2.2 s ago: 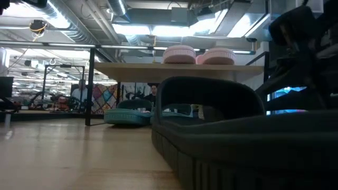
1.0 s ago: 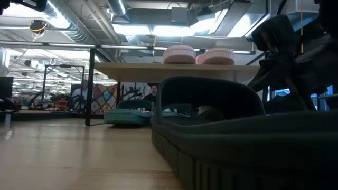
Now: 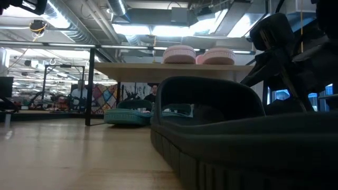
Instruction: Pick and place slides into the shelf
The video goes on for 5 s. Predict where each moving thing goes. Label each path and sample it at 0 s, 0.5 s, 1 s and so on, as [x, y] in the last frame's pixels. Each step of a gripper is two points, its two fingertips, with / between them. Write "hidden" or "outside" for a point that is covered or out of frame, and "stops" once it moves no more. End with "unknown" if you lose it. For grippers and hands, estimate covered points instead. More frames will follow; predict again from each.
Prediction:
black slide sandal: [229, 117] [228, 117] [226, 117] [221, 117] [213, 116] [210, 116] [208, 116] stops
robot's right gripper: [228, 99]/[238, 120] [230, 100]/[241, 122] [231, 105]/[238, 123] [228, 105]/[235, 121] [218, 107]/[226, 120] [220, 110]/[228, 123] [223, 109]/[231, 122] [230, 67]/[231, 86] [234, 99]/[235, 111] [221, 124]/[225, 128] [207, 123]/[213, 126]

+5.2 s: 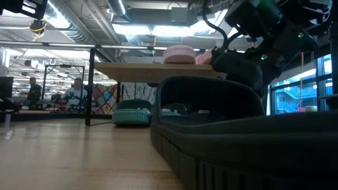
robot's left gripper: outside outside outside outside [58, 15]/outside [100, 51]/[72, 32] [121, 90]/[106, 86] [130, 103]/[128, 110] [128, 115]/[134, 118] [129, 119]/[138, 125] [130, 124]/[137, 129]
robot's right gripper: [204, 123]/[210, 125] [201, 120]/[207, 121] [198, 115]/[205, 118] [186, 26]/[189, 48] outside outside outside outside outside stops

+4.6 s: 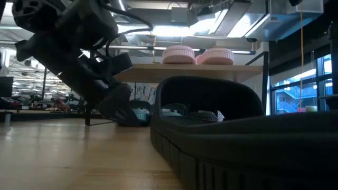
wooden shelf with black frame: [177, 82] [177, 82] [177, 82] [177, 82] [177, 82] [178, 82] [181, 82] [188, 83] [191, 83] stops
robot's left gripper: [130, 118]/[139, 124] [132, 118]/[138, 120] [112, 33]/[111, 20] [95, 27]/[102, 26] [91, 54]/[100, 57] [90, 62]/[99, 63] [94, 61]/[104, 61] [102, 68]/[112, 69] [105, 67]/[116, 68] [109, 65]/[119, 65] [100, 58]/[108, 58]
robot's right gripper: outside outside outside/[267, 11] outside/[267, 11] outside/[267, 11] [273, 1]/[268, 12] [274, 3]/[268, 14] [274, 12]/[269, 21] [272, 6]/[266, 17] [270, 0]/[265, 13] outside

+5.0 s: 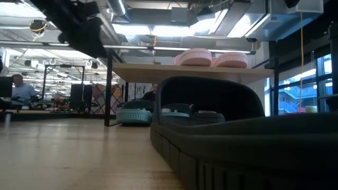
black slide sandal: [251, 137] [251, 137] [251, 137] [251, 137] [250, 137] [246, 137] [241, 137] [228, 131] [231, 78] [273, 49] [280, 70]
robot's left gripper: [100, 58]/[108, 58] [86, 45]/[83, 36] [85, 37]/[79, 27] [86, 42]/[79, 34] [86, 51]/[79, 46] [80, 48]/[70, 40] [79, 46]/[68, 39] [79, 46]/[68, 39] [79, 46]/[67, 39] [77, 47]/[68, 37] [76, 48]/[67, 37]
robot's right gripper: outside outside outside outside [214, 52]/[203, 46] [200, 87]/[196, 76] [209, 119]/[206, 103] [183, 114]/[186, 103] [184, 105]/[184, 105] [262, 53]/[262, 53] [277, 96]/[277, 96]

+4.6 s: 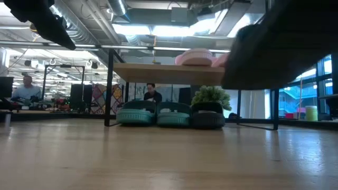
black slide sandal: [283, 45] [279, 77] [276, 109] [269, 116] [266, 118] [267, 120] [267, 120] [267, 120] [263, 119] [252, 118] [244, 117]
robot's right gripper: [264, 53]/[264, 53] [277, 102]/[277, 102] [263, 113]/[263, 113] [252, 114]/[253, 111] [251, 116]/[254, 109] [251, 113]/[254, 103] [250, 100]/[253, 93] [312, 104]/[288, 104] [318, 139]/[295, 135] [279, 134]/[268, 128] [257, 129]/[251, 123]

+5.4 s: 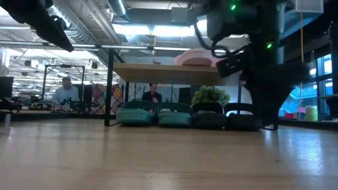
robot's left gripper: [73, 50]/[62, 39] outside outside outside [80, 14]/outside [81, 21]/[72, 7] [85, 36]/[76, 24] [86, 43]/[77, 32] [87, 45]/[78, 35] stops
robot's right gripper: [261, 128]/[255, 122] [238, 58]/[230, 60] outside outside/[225, 2] [247, 13]/[243, 21] [253, 26]/[249, 33] [260, 31]/[256, 38] [262, 32]/[257, 39] [258, 46]/[254, 53] stops

